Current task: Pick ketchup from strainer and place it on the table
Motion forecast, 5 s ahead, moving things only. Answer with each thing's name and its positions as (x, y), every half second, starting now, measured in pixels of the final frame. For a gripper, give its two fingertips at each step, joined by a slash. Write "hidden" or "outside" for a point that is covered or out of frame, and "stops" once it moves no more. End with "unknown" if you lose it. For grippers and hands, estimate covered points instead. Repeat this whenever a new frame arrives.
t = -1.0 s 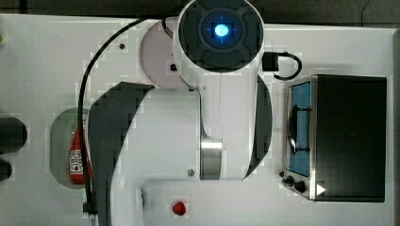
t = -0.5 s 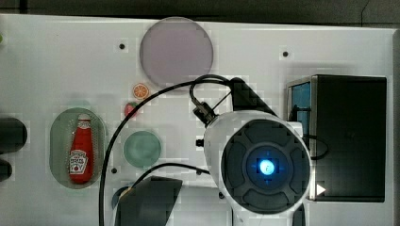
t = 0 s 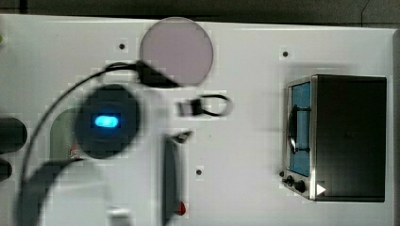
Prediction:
red ketchup bottle: (81, 152) (81, 152) (81, 152) (81, 152) (81, 152) (81, 151) (82, 151) (69, 136) (73, 114) hidden hidden
gripper: (180, 128)/(146, 106) (89, 138)/(51, 132) (58, 156)/(23, 159) (87, 160)/(57, 161) (95, 159)/(68, 158) (93, 158)/(74, 158) (90, 162)/(70, 160) (44, 147)/(19, 142) (74, 125)/(51, 116) (167, 94)/(147, 81) (221, 97)/(201, 85)

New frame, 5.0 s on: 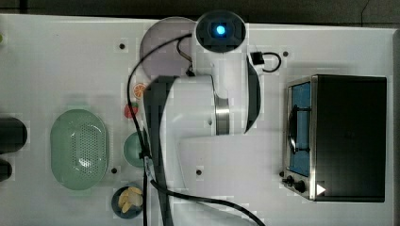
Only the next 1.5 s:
gripper: (223, 99)/(203, 87) (215, 116)/(198, 107) (217, 139)/(192, 129) (231, 117)/(204, 104)

